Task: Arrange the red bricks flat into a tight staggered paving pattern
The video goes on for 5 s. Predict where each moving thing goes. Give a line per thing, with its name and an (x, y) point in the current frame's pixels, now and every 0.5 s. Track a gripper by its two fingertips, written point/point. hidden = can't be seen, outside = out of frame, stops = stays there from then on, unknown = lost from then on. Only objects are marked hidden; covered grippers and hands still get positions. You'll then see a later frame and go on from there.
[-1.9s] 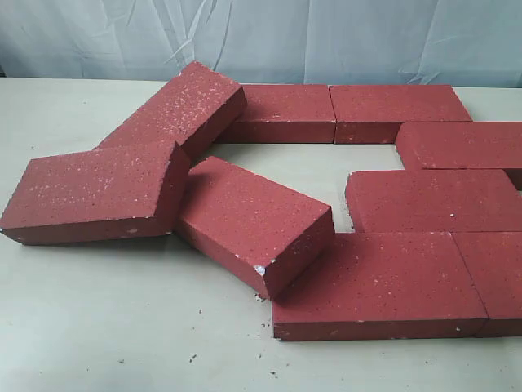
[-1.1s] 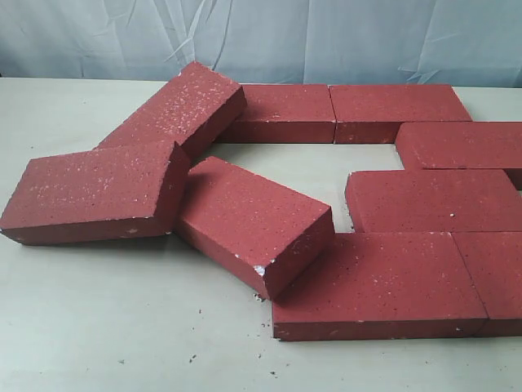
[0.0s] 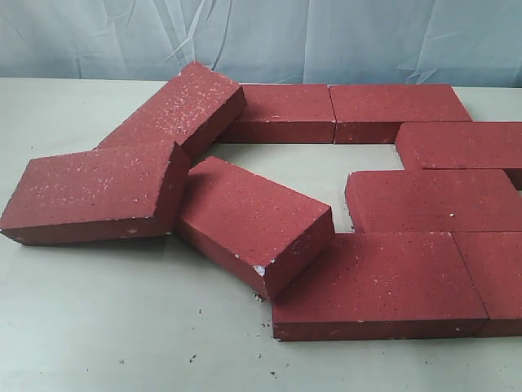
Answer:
red brick: (251, 224) (251, 224) (253, 221) (256, 217) (259, 213) (268, 198) (271, 190) (272, 185) (272, 179) (272, 174) (272, 174)
robot's left gripper: outside (15, 99)/(15, 99) (141, 199)/(141, 199) (185, 255)/(185, 255) (216, 253)/(216, 253) (243, 206)/(243, 206) (242, 180)/(242, 180) (158, 154)/(159, 154) (160, 150)/(160, 150) (164, 148)/(164, 148) (182, 148)/(182, 149)
robot's right gripper: outside (462, 115)/(462, 115) (341, 214)/(341, 214) (327, 257)/(327, 257) (323, 220)/(323, 220) (327, 151)/(327, 151) (272, 221)/(272, 221) (263, 252)/(263, 252) (306, 187)/(306, 187) (312, 168)/(312, 168) (284, 211)/(284, 211)

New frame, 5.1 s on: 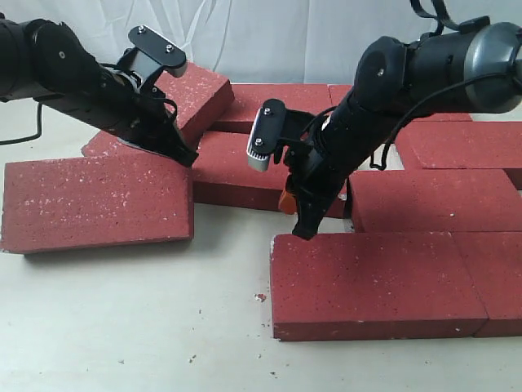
red brick: (272, 174) (272, 174) (273, 165) (272, 158) (275, 158) (276, 158) (276, 158) (276, 158) (276, 158) (277, 156) (284, 157)
red brick: (99, 203) (99, 203) (101, 205) (100, 205) (99, 206) (99, 206) (98, 225) (98, 229) stops
red brick: (159, 123) (159, 123) (156, 124) (152, 126) stops
robot's left gripper: (182, 142)/(183, 143) (182, 139)/(183, 139) (182, 136)/(183, 137) (183, 132)/(183, 132) (184, 144)/(184, 144) (191, 139)/(192, 139) (183, 177)/(183, 177) (189, 160)/(189, 160) (189, 168)/(189, 168) (199, 167)/(199, 167) (206, 168)/(206, 168)
robot's right gripper: (284, 210)/(284, 210) (283, 209)/(283, 209) (296, 186)/(296, 186) (291, 170)/(291, 170) (306, 175)/(306, 175) (297, 165)/(297, 165) (296, 164)/(296, 164) (310, 169)/(310, 169) (309, 205)/(309, 205) (300, 184)/(300, 184) (297, 183)/(297, 183)

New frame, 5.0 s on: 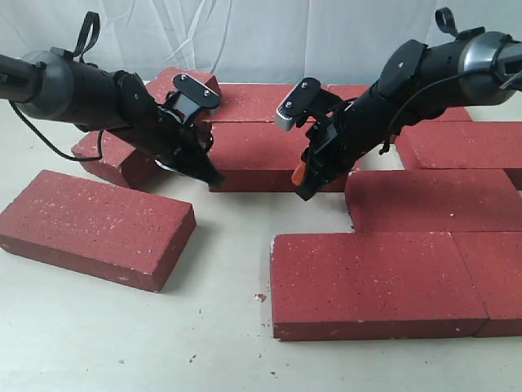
red brick: (284, 157) (290, 157) (302, 157) (311, 158) (311, 158) (311, 158) (315, 157) (325, 157) (333, 157) (337, 156) (339, 156)
robot's left gripper: (206, 168)/(206, 168) (210, 164)/(210, 164) (234, 173)/(234, 174) (219, 165)/(219, 165) (140, 127)/(140, 127) (106, 124)/(106, 124) (111, 120)/(111, 120) (114, 118)/(115, 118) stops
robot's right gripper: (297, 183)/(297, 183) (316, 168)/(316, 168) (316, 162)/(316, 162) (304, 150)/(304, 150) (211, 124)/(211, 124) (210, 149)/(210, 149) (227, 157)/(227, 157) (245, 156)/(245, 156) (254, 157)/(254, 157) (261, 157)/(261, 157) (261, 157)/(261, 157)

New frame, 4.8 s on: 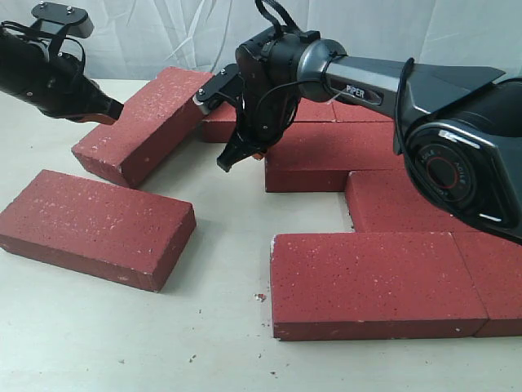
red brick: (98, 229) (98, 229) (98, 229) (98, 229) (98, 229) (98, 229) (98, 229) (98, 229) (98, 229) (98, 229) (114, 223)
robot's left gripper: (115, 118)/(115, 118) (115, 118)/(115, 118) (115, 117)/(116, 117) (115, 117)/(116, 117) (115, 117)/(116, 117) (198, 163)/(198, 163) (235, 161)/(235, 161) (141, 128)/(142, 129) outside outside (22, 202)/(23, 202)
robot's right gripper: (261, 157)/(261, 157) (258, 146)/(258, 146) (241, 133)/(241, 133) (254, 160)/(254, 160) (267, 114)/(267, 114) (303, 159)/(303, 159) (315, 161)/(315, 161) (320, 165)/(320, 165) (238, 204)/(238, 204) (195, 245)/(195, 245) (193, 237)/(193, 237)

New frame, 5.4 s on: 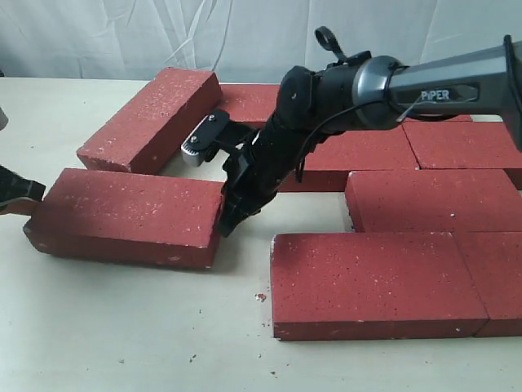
red brick: (128, 218) (143, 222) (158, 221) (150, 228) (149, 226) (149, 226) (156, 226) (168, 226) stops
robot's left gripper: (41, 211)/(42, 211) (54, 215)/(54, 215) (76, 217)/(76, 217) (68, 209)/(68, 209) (69, 198)/(69, 198) (35, 191)/(36, 191) (76, 223)/(76, 223) (83, 213)/(84, 213) (83, 212)/(84, 212) (89, 209)/(89, 209) (88, 210)/(89, 210)
robot's right gripper: (224, 217)/(224, 217) (258, 214)/(258, 214) (236, 235)/(236, 235) (234, 230)/(234, 230) (259, 208)/(259, 208) (271, 216)/(271, 216) (273, 216)/(273, 216) (222, 269)/(222, 269) (213, 287)/(213, 287) (231, 271)/(231, 271) (281, 215)/(281, 215)

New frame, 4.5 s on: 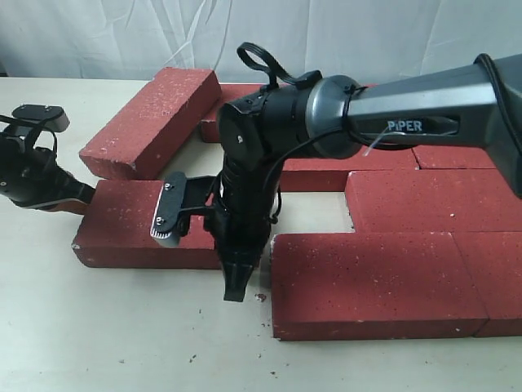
red brick: (170, 224) (170, 224) (175, 223) (182, 222) (182, 221) (183, 220) (184, 218) (185, 215) (188, 214) (191, 214) (214, 214)
robot's left gripper: (89, 209)/(89, 209) (88, 209)/(89, 210) (92, 210)/(92, 210) (103, 206)/(103, 206) (103, 205)/(104, 205) (104, 204)/(104, 204) (102, 202)/(103, 202) (102, 201)/(102, 201) (102, 201)/(102, 201) (108, 199)/(108, 199) (123, 197)/(123, 197)
robot's right gripper: (231, 270)/(231, 270) (273, 221)/(273, 221) (316, 192)/(316, 192) (301, 216)/(301, 216) (242, 276)/(242, 276) (249, 263)/(249, 263) (250, 251)/(250, 251) (273, 204)/(273, 204) (288, 185)/(288, 185) (286, 188)/(286, 188) (313, 182)/(313, 182)

